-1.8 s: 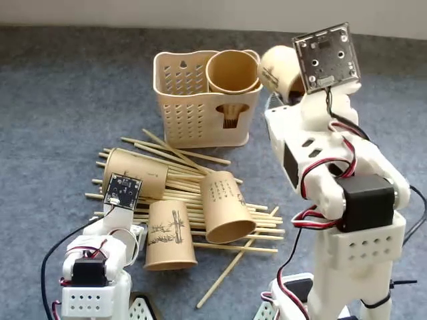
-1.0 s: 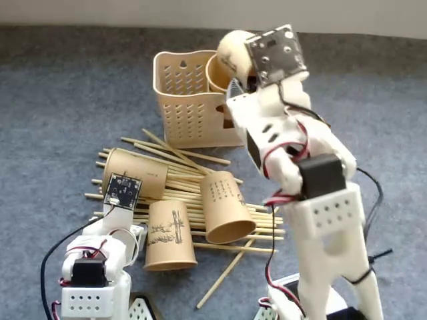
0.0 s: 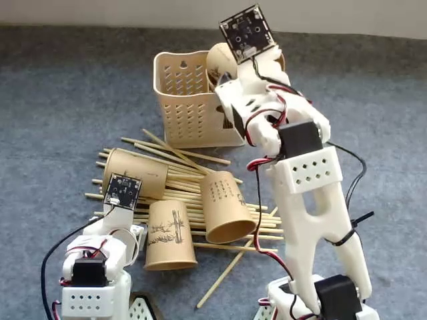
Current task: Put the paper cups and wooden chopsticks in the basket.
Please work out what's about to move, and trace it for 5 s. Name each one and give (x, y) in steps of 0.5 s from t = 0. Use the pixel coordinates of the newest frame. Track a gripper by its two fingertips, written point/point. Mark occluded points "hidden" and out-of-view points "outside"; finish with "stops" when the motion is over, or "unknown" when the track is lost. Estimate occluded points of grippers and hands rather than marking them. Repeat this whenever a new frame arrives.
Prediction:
brown paper cup: (246, 68) (249, 63) (245, 57) (240, 51) (234, 63) (233, 71) stops
right gripper: (225, 72)/(250, 65) (218, 59)/(246, 51) (210, 54)/(245, 44) (202, 49)/(244, 37) (208, 67)/(239, 53) (213, 82)/(243, 65) (220, 118)/(251, 101) (230, 162)/(261, 145) (229, 204)/(256, 180) (228, 222)/(254, 196) (226, 227)/(247, 200)

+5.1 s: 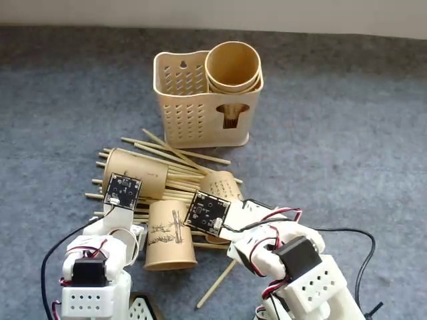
brown paper cup: (225, 207) (222, 207) (213, 212) (206, 203) (207, 182) (209, 151) (224, 87) (240, 67) (242, 63) (241, 61) (236, 57)
wooden chopstick: (190, 162) (189, 163) (182, 169) (179, 171) stops
right gripper: (225, 228)/(246, 201) (226, 219)/(241, 197) (228, 211)/(236, 200) (225, 196)/(230, 191) (229, 175)/(234, 171) (236, 147)/(242, 143) (256, 84)/(262, 81) (266, 63)/(272, 60) (266, 61)/(279, 59) (254, 38)/(275, 35) (242, 34)/(264, 31)

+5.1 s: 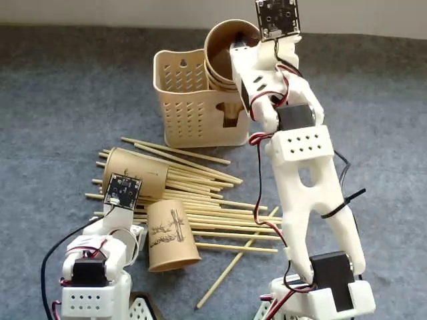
brown paper cup: (234, 55) (228, 60) (232, 71) stops
right gripper: (240, 35)/(262, 31) (240, 20)/(258, 18) (230, 39)/(235, 39) (231, 70)/(236, 69) (240, 73)/(246, 72) (250, 106)/(254, 106) (251, 129)/(256, 129) (253, 144)/(257, 144) (253, 153)/(257, 153) (253, 162)/(257, 162) (254, 164)/(258, 163)

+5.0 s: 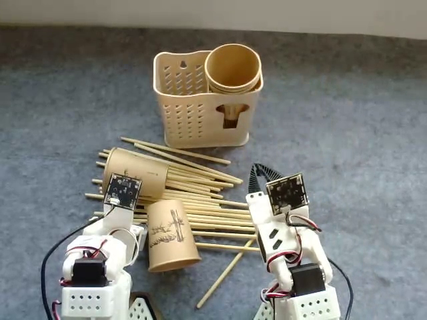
brown paper cup: (171, 237) (171, 237) (171, 237) (167, 237) (149, 238) (127, 238) hidden (88, 233) (94, 234) (97, 234) (101, 228)
left gripper: (121, 223)/(127, 223) (121, 223)/(127, 223) (121, 223)/(127, 223) (116, 211)/(121, 212) (107, 207)/(113, 209) (97, 205)/(105, 209) (112, 200)/(149, 234) (92, 191)/(129, 212) (59, 214)/(92, 234) (41, 235)/(72, 256) (50, 237)/(81, 258)

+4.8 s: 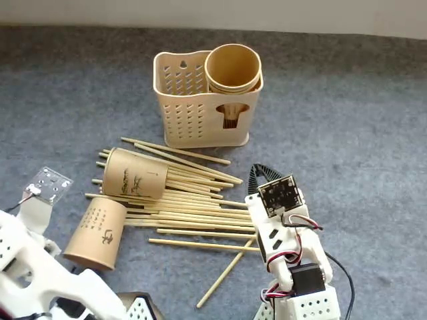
brown paper cup: (97, 234) (107, 218) (116, 205) (124, 202) (127, 197) (128, 199) (123, 174) (146, 143) (177, 112) (215, 93) (224, 77)
brown paper cup: (135, 174) (137, 165) (140, 157) (145, 149) (148, 147) stops
left gripper: (45, 245)/(75, 269) (57, 225)/(89, 241) (70, 206)/(105, 217) (88, 197)/(123, 206) (103, 190)/(124, 195) (104, 192)/(112, 194) (98, 173)/(104, 175) (115, 143)/(122, 146) (140, 112)/(146, 115) (179, 91)/(185, 94) (189, 81)/(195, 83)

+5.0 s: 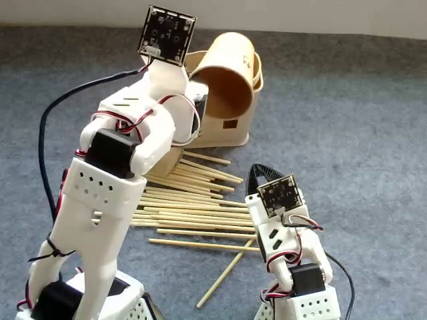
brown paper cup: (224, 77) (227, 83) (229, 77) (231, 72) (233, 69) stops
left gripper: (189, 81)/(195, 83) (195, 64)/(223, 77) (199, 59)/(226, 69) (204, 55)/(230, 62) (180, 57)/(207, 61) (115, 73)/(143, 72) (72, 96)/(100, 92) (64, 118)/(90, 117) (60, 137)/(85, 140) (74, 147)/(97, 154) (92, 157)/(113, 171)

